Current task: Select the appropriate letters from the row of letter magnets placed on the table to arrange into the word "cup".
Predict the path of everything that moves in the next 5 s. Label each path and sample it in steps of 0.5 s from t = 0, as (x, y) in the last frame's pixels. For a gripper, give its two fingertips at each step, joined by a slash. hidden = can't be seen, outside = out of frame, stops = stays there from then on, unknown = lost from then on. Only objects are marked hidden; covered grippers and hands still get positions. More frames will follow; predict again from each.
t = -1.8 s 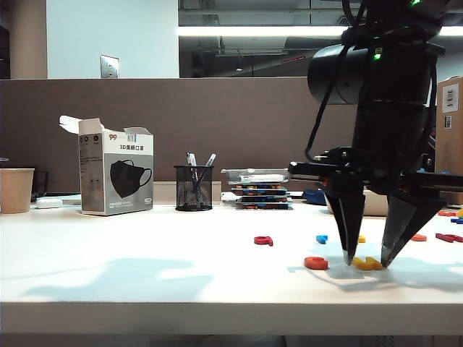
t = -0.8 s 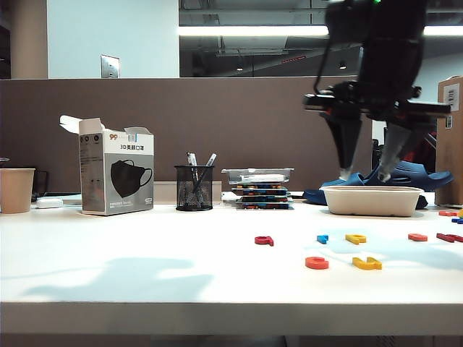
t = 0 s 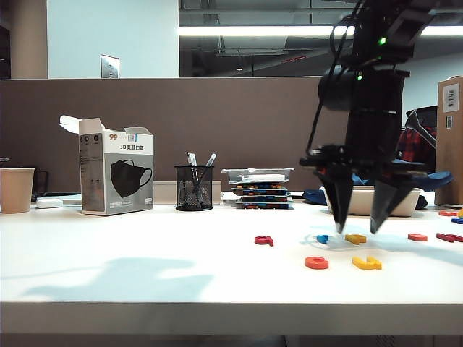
yellow letter p magnet: (356, 239) (356, 239) (357, 239) (359, 239) (361, 238) (363, 225) (376, 186) (413, 211) (419, 242) (411, 254) (415, 263)
robot's right gripper: (336, 227)/(368, 227) (339, 237)/(371, 237) (343, 237)/(367, 238) (347, 239)/(364, 239) (348, 238)/(362, 238) (350, 227)/(365, 227) (360, 182)/(376, 183) (402, 200)/(420, 201) (402, 240)/(421, 242) (396, 243)/(415, 246) (400, 260)/(420, 263)

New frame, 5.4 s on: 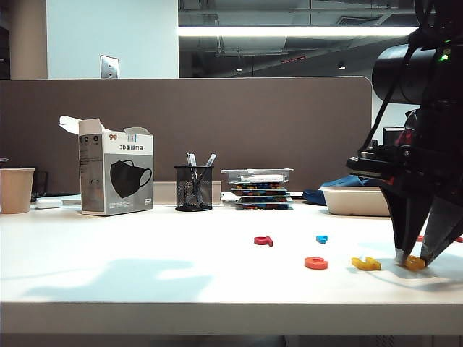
robot's right gripper: (402, 261)/(422, 263) (389, 258)/(428, 263) (382, 239)/(421, 244) (364, 166)/(367, 166) (422, 84)/(423, 84) outside outside outside outside outside outside

